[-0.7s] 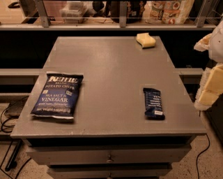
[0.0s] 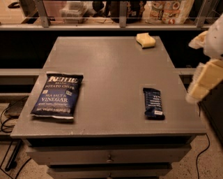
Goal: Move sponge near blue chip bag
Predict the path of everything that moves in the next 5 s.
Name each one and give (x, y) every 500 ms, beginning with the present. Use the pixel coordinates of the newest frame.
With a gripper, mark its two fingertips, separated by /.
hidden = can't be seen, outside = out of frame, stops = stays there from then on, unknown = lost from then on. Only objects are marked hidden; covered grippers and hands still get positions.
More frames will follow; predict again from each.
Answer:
robot gripper: (190, 100)/(190, 45) (164, 76)/(175, 33) (152, 65)/(168, 29) (146, 62)/(165, 28) (140, 58)/(163, 28) (134, 50)/(155, 30) (134, 48)/(154, 31) (135, 47)/(154, 32) (136, 44)/(153, 33) (136, 43)/(152, 34) (136, 46)/(151, 36)

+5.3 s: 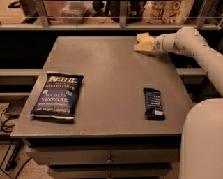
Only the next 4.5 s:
yellow sponge: (146, 41) (145, 38) (141, 34) (123, 33) (114, 39) (109, 48) (104, 57) (91, 70) (80, 83) (80, 85)
blue chip bag: (58, 96) (58, 96) (58, 96) (58, 96) (58, 96) (58, 96) (58, 96) (58, 96) (49, 104) (47, 105)
robot gripper: (136, 48)/(150, 37) (139, 44)/(148, 37) (139, 40)/(146, 34) (123, 39)/(130, 30) (116, 44)/(122, 35) (112, 53)/(117, 42) (108, 62)/(113, 50) (97, 75)/(100, 62) (89, 88)/(89, 73) (90, 94)/(87, 73)

